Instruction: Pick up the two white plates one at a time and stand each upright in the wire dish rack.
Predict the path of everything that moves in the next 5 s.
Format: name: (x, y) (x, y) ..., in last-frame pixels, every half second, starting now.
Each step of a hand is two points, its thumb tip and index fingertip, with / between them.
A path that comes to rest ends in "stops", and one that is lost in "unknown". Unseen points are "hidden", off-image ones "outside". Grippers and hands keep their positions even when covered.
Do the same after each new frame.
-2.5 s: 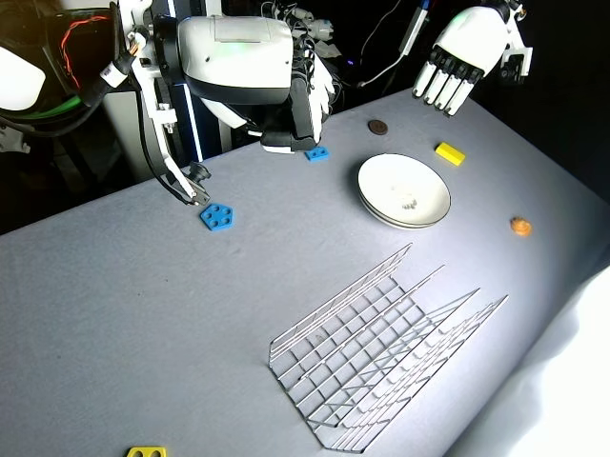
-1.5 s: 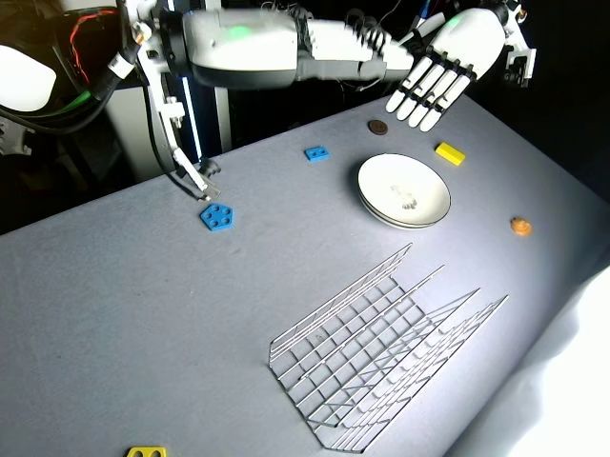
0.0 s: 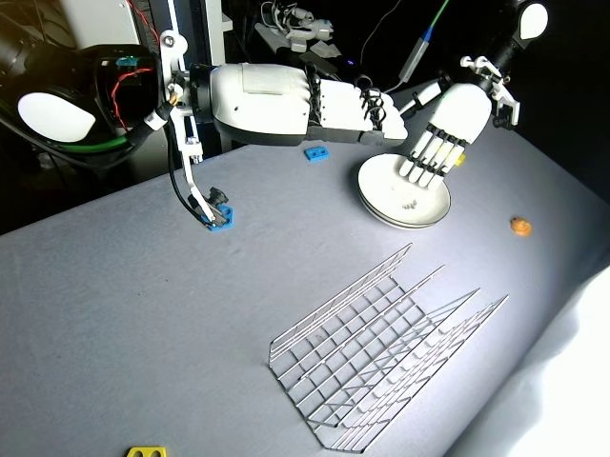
left robot hand: (297, 133)/(403, 124) (300, 142)/(405, 136) (310, 161)/(409, 140) (318, 180)/(410, 150) (323, 195)/(406, 168) (330, 208)/(406, 184) (339, 211)/(415, 189) (352, 208)/(405, 197) (355, 206)/(403, 196) (357, 205)/(400, 195) (360, 204)/(397, 194)
right robot hand: (397, 115)/(402, 174) (393, 116)/(398, 174) (383, 117)/(389, 177) (373, 120)/(381, 177) (366, 124)/(376, 175) (361, 127)/(373, 172) (361, 127)/(372, 172) (360, 127)/(370, 172) (369, 116)/(378, 168) (377, 105)/(386, 163) (385, 94)/(395, 159)

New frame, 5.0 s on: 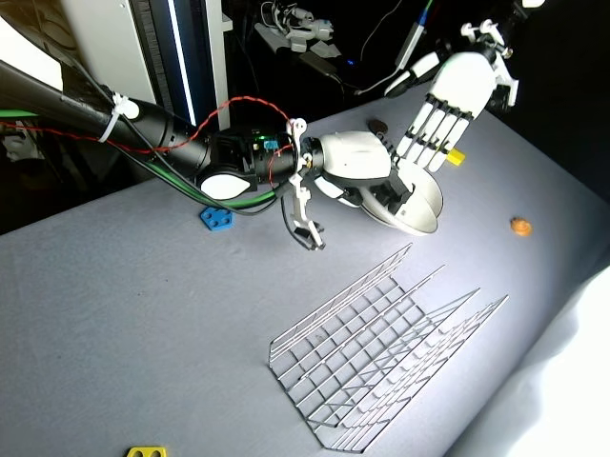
white plate with dark rim: (397, 195) (395, 188) (394, 181) (398, 172) (401, 155) (412, 145) (422, 172) (426, 181) (422, 205) (415, 242) (408, 282)
left robot hand: (360, 204)/(397, 194) (364, 184)/(398, 180) (369, 166)/(399, 167) (375, 151)/(405, 159) (385, 129)/(414, 141) (396, 114)/(426, 127) (407, 137)/(436, 137) (410, 146)/(441, 143) (405, 169)/(439, 169) (398, 205)/(436, 208) (390, 246)/(430, 250)
right robot hand: (385, 94)/(395, 159) (398, 85)/(414, 147) (409, 78)/(429, 137) (410, 79)/(431, 139) (415, 78)/(428, 144) (407, 93)/(414, 157) (402, 108)/(415, 171) (400, 115)/(418, 176) (399, 118)/(418, 177) stops

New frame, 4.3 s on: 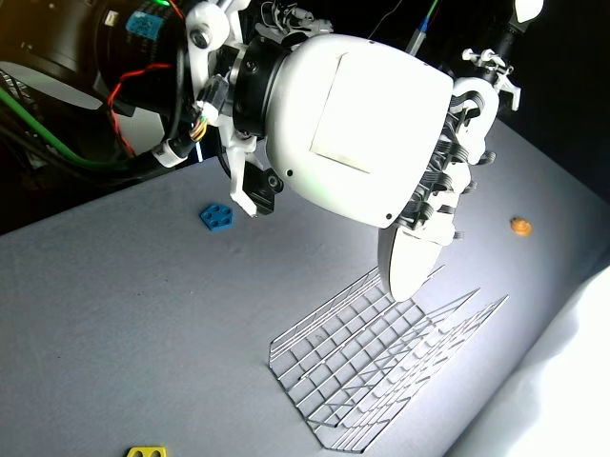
white plate with dark rim: (417, 224) (411, 270) (404, 299) (395, 310) (388, 321) (395, 326) (392, 339) (386, 346) (384, 351) stops
left robot hand: (401, 186)/(437, 189) (393, 233)/(433, 237) (385, 266)/(426, 269) (376, 281)/(418, 288) (376, 286)/(415, 306) (390, 288)/(421, 314) (396, 300)/(418, 326) (392, 307)/(414, 333) (387, 315)/(408, 340) (387, 323)/(415, 362) (406, 315)/(448, 370)

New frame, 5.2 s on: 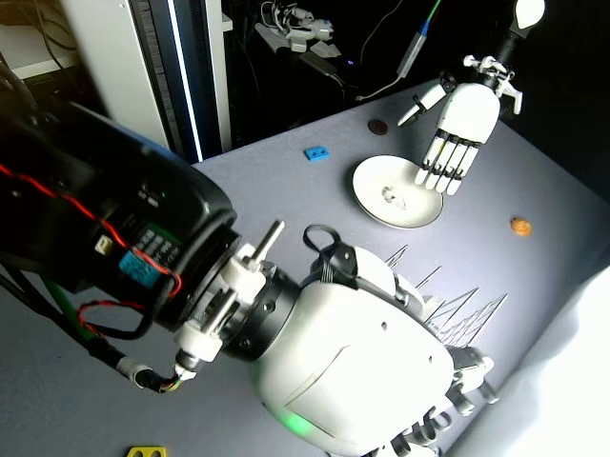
white plate with dark rim: (397, 192) (400, 192) (403, 192) (405, 191) (408, 191) (411, 190) (413, 189) (413, 189) (414, 189) (415, 194) (407, 199)
left robot hand: (418, 308)/(465, 367) (409, 264)/(480, 291) (399, 221)/(495, 216) (389, 178)/(510, 140) (384, 190)/(480, 158) (379, 202)/(450, 176) (380, 209)/(434, 187) (385, 212)/(428, 194) (387, 210)/(423, 196) (385, 211)/(417, 201) (376, 214)/(406, 207)

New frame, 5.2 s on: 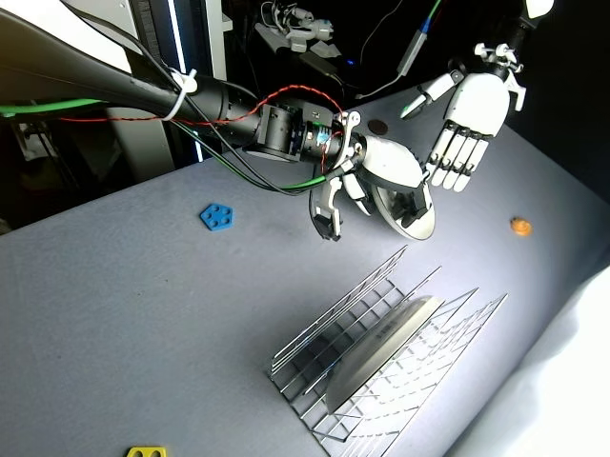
white plate with dark rim: (402, 200) (394, 189) (407, 186) (420, 183) (434, 181) (417, 210) (400, 240) (392, 259) (387, 272) (385, 281) (387, 281)
left robot hand: (371, 214)/(401, 208) (368, 198)/(399, 192) (385, 183)/(416, 181) (402, 168)/(432, 169) (418, 153)/(448, 157) (403, 180)/(435, 185) (388, 206)/(423, 213) (381, 227)/(416, 233) (378, 242)/(411, 250) (377, 253)/(410, 262) (380, 255)/(414, 265)

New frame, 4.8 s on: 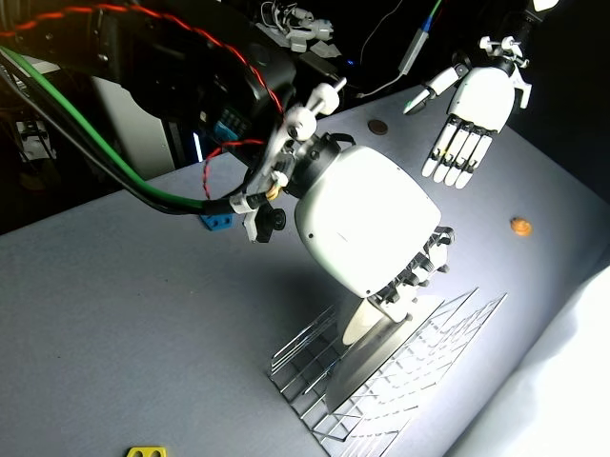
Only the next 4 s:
white plate with dark rim: (384, 355) (383, 356) (374, 366) (364, 375) (355, 383) (345, 391) stops
left robot hand: (379, 256)/(413, 266) (380, 252)/(416, 263) (377, 252)/(419, 267) (373, 252)/(423, 271) (371, 251)/(425, 273) (370, 249)/(426, 273) (370, 244)/(465, 272) (370, 238)/(504, 271) (371, 232)/(543, 269)
right robot hand: (404, 113)/(425, 175) (401, 112)/(421, 175) (400, 113)/(420, 175) (400, 113)/(420, 175) (399, 113)/(419, 175) (399, 113)/(419, 175) (396, 111)/(417, 171) (393, 108)/(414, 166) (390, 106)/(412, 162)

